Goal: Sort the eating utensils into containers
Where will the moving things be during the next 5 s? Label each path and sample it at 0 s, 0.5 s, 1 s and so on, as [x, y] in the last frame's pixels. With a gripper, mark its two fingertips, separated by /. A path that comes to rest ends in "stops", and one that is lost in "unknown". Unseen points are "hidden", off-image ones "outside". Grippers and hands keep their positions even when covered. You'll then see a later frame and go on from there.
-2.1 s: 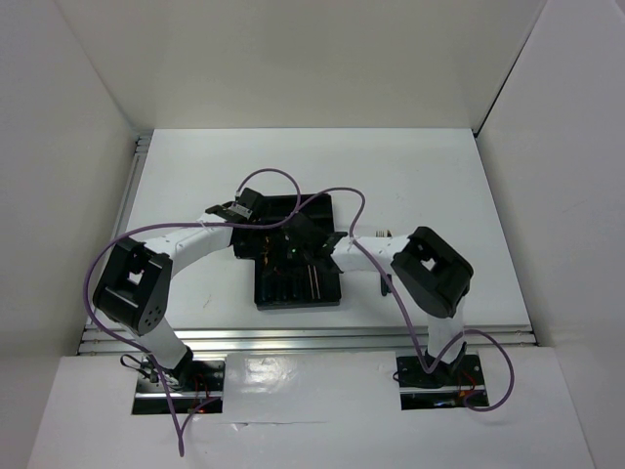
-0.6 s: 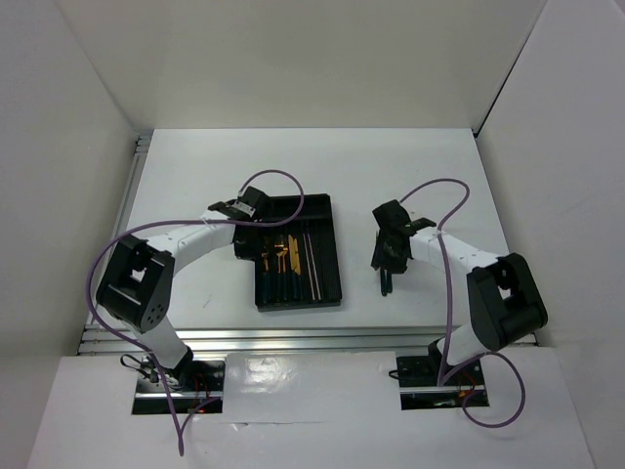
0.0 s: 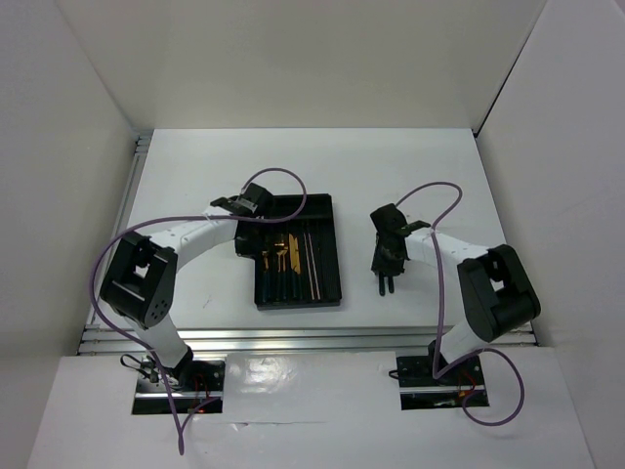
gold fork with dark green handle: [380, 263] [368, 254] [323, 226] [292, 267] [287, 268] stops
robot's right gripper: [376, 272]/[385, 274] [373, 270]/[377, 271] [322, 239]/[326, 239] [292, 274]/[296, 274] [281, 273]/[285, 273] [280, 277]/[286, 278] [280, 272]/[293, 273] [356, 241]/[371, 247] [385, 267]/[401, 273] [384, 275]/[397, 280] [386, 276]/[390, 278]

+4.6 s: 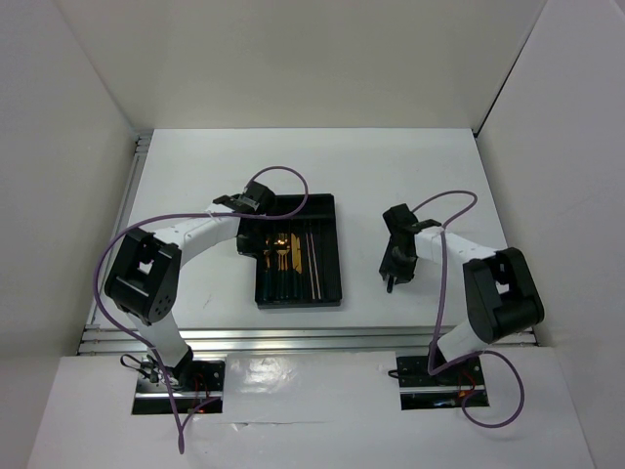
gold knife with dark green handle: [394, 262] [384, 256] [347, 233] [306, 239] [297, 259] stops
robot's left gripper: [259, 257]/[259, 257] [259, 257]/[259, 257] [259, 256]/[259, 256] [259, 256]/[259, 256] [259, 256]/[259, 256] [259, 256]/[259, 256] [259, 256]/[259, 256] [259, 256]/[259, 256] [259, 256]/[259, 256] [258, 249]/[259, 249] [252, 220]/[266, 220]
robot's right gripper: [384, 277]/[397, 282] [383, 274]/[388, 276] [341, 241]/[346, 241] [300, 274]/[305, 274] [295, 273]/[301, 274] [296, 279]/[301, 279] [296, 283]/[301, 283] [289, 283]/[303, 284] [284, 263]/[310, 264] [311, 231]/[346, 235] [354, 220]/[388, 228]

